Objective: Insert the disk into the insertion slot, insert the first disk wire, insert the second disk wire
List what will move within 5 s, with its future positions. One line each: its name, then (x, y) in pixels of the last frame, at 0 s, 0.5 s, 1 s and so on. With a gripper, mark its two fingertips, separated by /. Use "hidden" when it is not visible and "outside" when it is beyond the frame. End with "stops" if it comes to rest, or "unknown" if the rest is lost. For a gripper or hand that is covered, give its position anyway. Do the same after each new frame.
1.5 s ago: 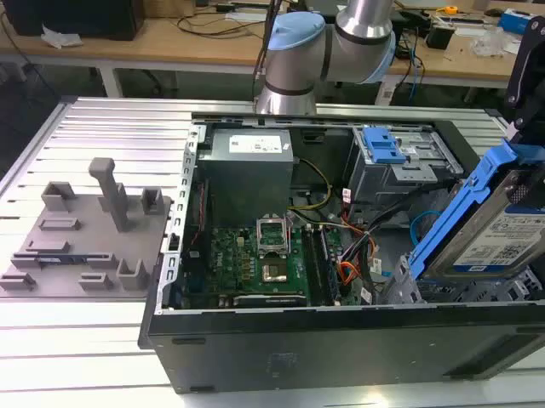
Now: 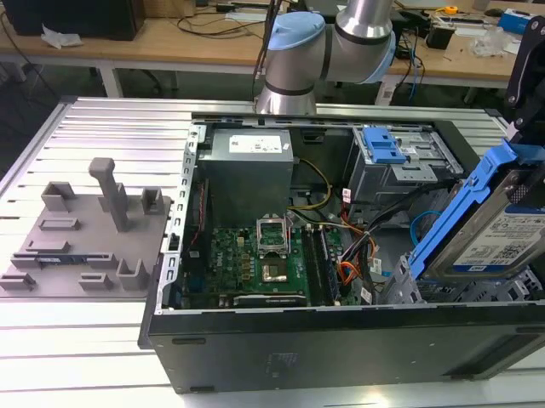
hard disk in blue caddy: (499, 218) (497, 215) (496, 211) (496, 211) (497, 211) (502, 211) (505, 211) (506, 211) stops

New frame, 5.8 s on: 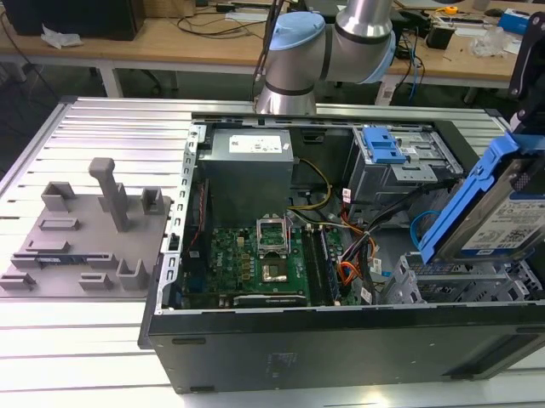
hard disk in blue caddy: (506, 201) (502, 198) (498, 195) (495, 192) (495, 193) (495, 195) (496, 197) (496, 199) (495, 201) stops
gripper: (510, 163)/(529, 187) (504, 158)/(521, 181) (498, 154)/(515, 176) (497, 154)/(514, 176) (497, 155)/(514, 177) (497, 157)/(514, 179) (498, 160)/(515, 182) (498, 162)/(515, 185) (497, 164)/(514, 187) (496, 166)/(512, 189) (494, 168)/(511, 191)

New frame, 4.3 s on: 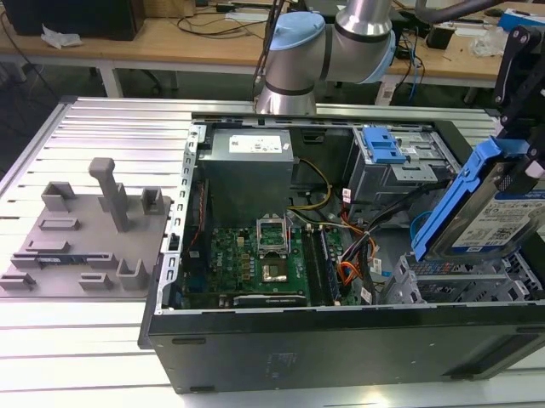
hard disk in blue caddy: (494, 202) (493, 204) (492, 206) (490, 208) (489, 212) (486, 216) (484, 219) (481, 224) (477, 230) (472, 236) (468, 242)
gripper: (496, 166)/(513, 188) (495, 168)/(512, 190) (494, 170)/(510, 193) (493, 173)/(509, 196) (491, 177)/(507, 199) (489, 181)/(505, 204) (486, 186)/(501, 209) (483, 191)/(497, 214) (477, 199)/(491, 222) (473, 205)/(486, 228) (468, 211)/(482, 234)

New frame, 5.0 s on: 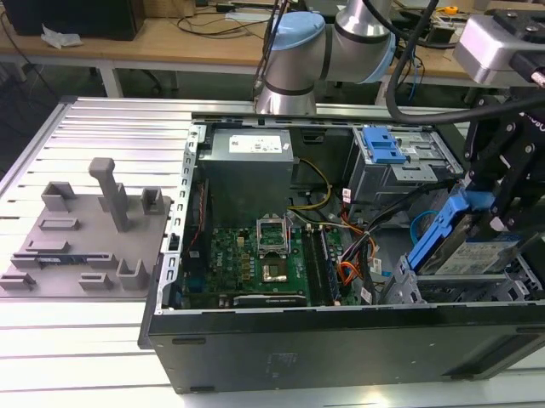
hard disk in blue caddy: (468, 242) (449, 267) (439, 282) stops
gripper: (468, 211)/(482, 234) (464, 202)/(489, 243) (464, 201)/(490, 244) (464, 201)/(490, 245) (464, 202)/(491, 245) (464, 202)/(491, 246) (465, 204)/(491, 247) (473, 208)/(501, 252) (459, 199)/(485, 236) (451, 191)/(477, 223) (457, 199)/(473, 216)

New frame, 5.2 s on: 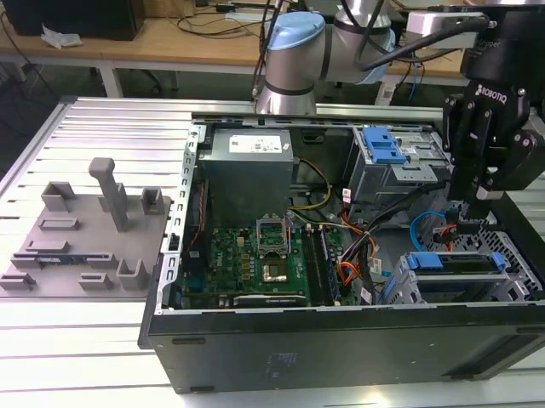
gripper: (458, 200)/(474, 217) (452, 191)/(468, 206) (456, 188)/(472, 202) (469, 194)/(486, 208) (473, 202)/(491, 215) (481, 211)/(501, 223) (480, 213)/(498, 226) (480, 209)/(498, 220) (473, 212)/(489, 224) (471, 215)/(488, 227) (469, 217)/(485, 229)

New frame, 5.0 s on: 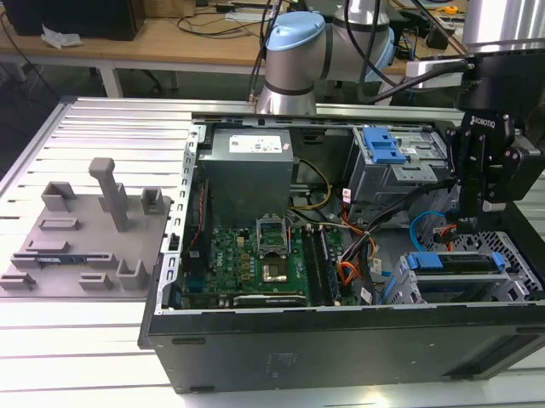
gripper: (469, 217)/(485, 229) (465, 219)/(481, 231) (465, 222)/(477, 231) (467, 224)/(475, 230) (466, 224)/(474, 230) (465, 221)/(472, 227) (463, 219)/(471, 225) stops

